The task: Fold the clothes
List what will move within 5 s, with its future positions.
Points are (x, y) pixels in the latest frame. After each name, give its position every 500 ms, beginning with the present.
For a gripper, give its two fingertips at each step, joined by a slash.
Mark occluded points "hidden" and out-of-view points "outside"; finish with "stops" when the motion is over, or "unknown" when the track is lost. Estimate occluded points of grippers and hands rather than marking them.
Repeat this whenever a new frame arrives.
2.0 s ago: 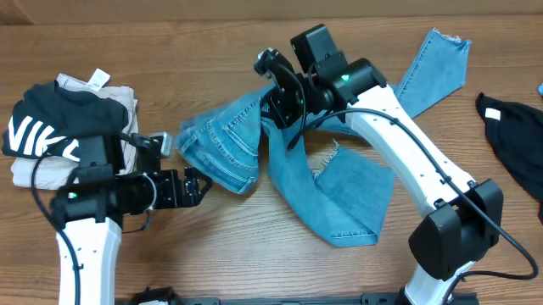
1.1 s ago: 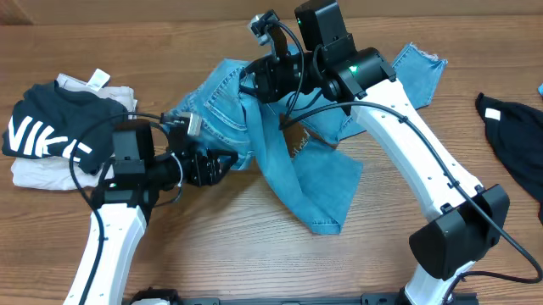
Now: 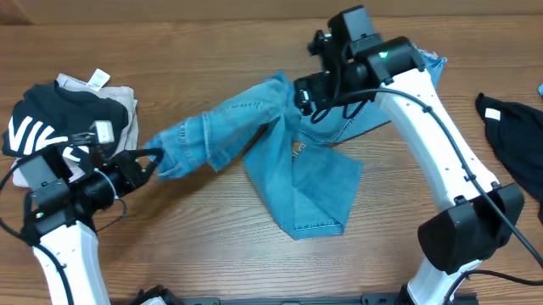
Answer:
blue jeans: (297, 136) (253, 142) stops
robot's left gripper: (161, 152)/(161, 151) (84, 127)/(84, 127) (80, 132)/(81, 132) stops
robot's right gripper: (297, 101)/(336, 95) (330, 161)/(362, 166) (313, 191)/(344, 186) (349, 188)/(350, 188) (328, 166)/(359, 164) (337, 182)/(353, 181) (359, 160)/(380, 163) (323, 197)/(358, 189) (358, 181)/(358, 181) (329, 172)/(357, 170) (346, 189)/(350, 189)

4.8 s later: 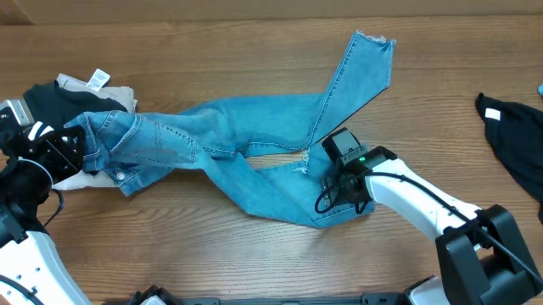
blue jeans: (255, 139) (255, 142) (257, 147) (258, 152) (261, 154) (264, 156) (267, 158) (270, 158) stops
robot's left gripper: (79, 131)/(82, 129) (80, 131)/(83, 129) (81, 129)/(84, 127) (126, 144)/(141, 141) (168, 140)/(183, 144) (168, 140)/(183, 145) (168, 140)/(183, 145) (166, 138)/(185, 144) (161, 133)/(187, 142) (162, 131)/(188, 138) (168, 134)/(190, 139)
robot's right gripper: (332, 197)/(362, 194) (359, 197)/(359, 197) (450, 140)/(450, 140) (450, 137)/(450, 137) (420, 155)/(420, 155) (458, 174)/(458, 174) (434, 174)/(435, 174) (426, 150)/(448, 174) (361, 163)/(396, 152) (359, 188)/(384, 160) (346, 218)/(365, 195)

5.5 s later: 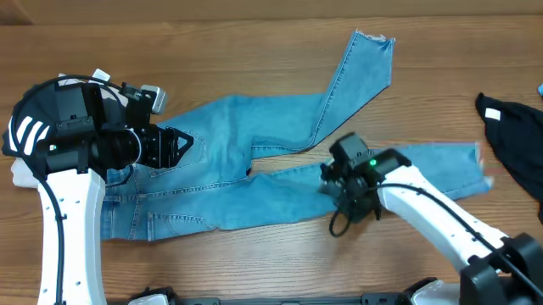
blue jeans: (271, 158) (256, 168) (255, 169) (249, 169) (248, 169) (245, 167) (233, 157) (238, 161) (243, 161) stops
robot's right gripper: (353, 207)/(354, 207) (330, 216)/(330, 216) (325, 178)/(326, 178) (296, 222)/(296, 222) (286, 195)/(286, 195) (284, 177)/(284, 177) (284, 136)/(284, 136) (314, 127)/(314, 127) (339, 145)/(364, 150) (320, 170)/(343, 176) (310, 182)/(323, 184)

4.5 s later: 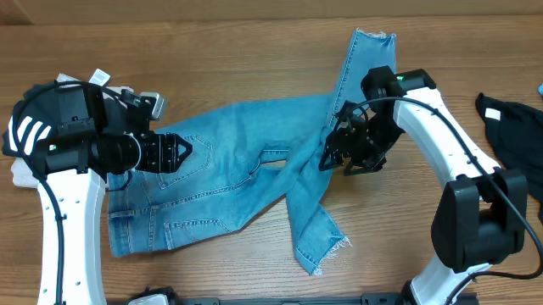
blue jeans: (243, 161) (243, 161) (242, 159) (245, 158) (252, 158) (252, 158) (253, 157) (257, 155) (263, 151) stops
robot's left gripper: (164, 144)/(190, 148) (163, 142)/(189, 146) (162, 142)/(190, 146) (162, 142)/(189, 146) (162, 145)/(190, 149) (162, 150)/(190, 153) (161, 149)/(190, 152) (161, 149)/(190, 152) (162, 165)/(188, 167) (115, 221)/(148, 209) (108, 231)/(142, 201)
robot's right gripper: (320, 170)/(343, 176) (310, 182)/(323, 184) (311, 186)/(311, 186) (323, 159)/(324, 158) (379, 145)/(412, 149) (331, 175)/(356, 182) (333, 199)/(350, 200) (420, 152)/(420, 152) (440, 119)/(440, 119) (439, 119)/(439, 119) (435, 120)/(436, 120)

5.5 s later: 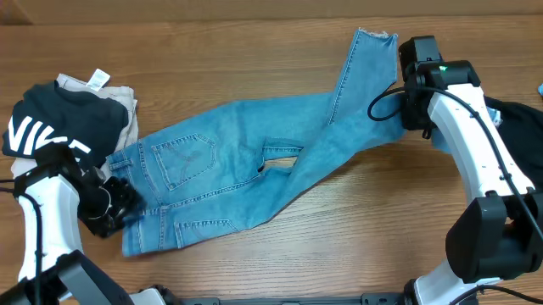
blue jeans: (263, 151) (288, 132) (296, 123) (290, 126) (288, 129) (288, 132) (294, 116) (297, 123) (294, 125) (292, 88) (304, 89)
robot's left gripper: (124, 225)/(145, 203) (144, 165)/(144, 164) (154, 115)/(155, 114) (133, 148)/(169, 132) (149, 189)/(180, 174) (170, 161)/(171, 161) (144, 133)/(152, 129) (139, 156)/(158, 147) (183, 134)/(202, 136) (234, 148)/(250, 158) (236, 155)/(255, 163)
robot's right gripper: (433, 121)/(433, 121) (463, 135)/(463, 135) (487, 144)/(487, 144) (478, 141)/(482, 142) (475, 141)/(479, 142) (474, 148)/(474, 148) (461, 117)/(461, 117) (448, 118)/(448, 118) (425, 116)/(425, 116) outside outside

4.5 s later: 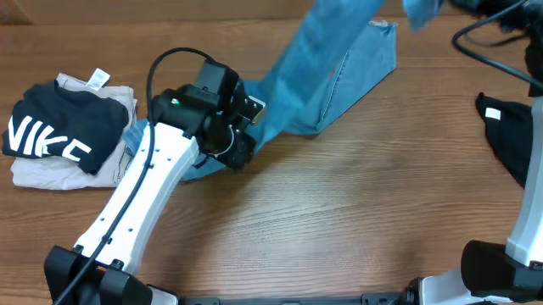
blue jeans: (292, 88) (304, 89) (295, 94) (287, 98) (278, 98) (301, 111) (309, 120) (304, 137) (315, 141) (315, 142) (310, 144)
robot's left gripper: (234, 148)/(250, 158) (236, 155)/(255, 163) (253, 151)/(275, 162) (252, 164)/(285, 172) (227, 159)/(227, 159) (181, 153)/(182, 153) (177, 159)/(177, 159) (184, 163)/(184, 163) (191, 174)/(219, 184) (205, 177)/(227, 185) (149, 185)/(184, 174)
robot's right gripper: outside outside outside outside outside (388, 26)/(388, 26) (486, 91)/(487, 91) (453, 140)/(455, 141) (450, 149)/(469, 159) (365, 144)/(388, 156) (273, 187)/(301, 166)

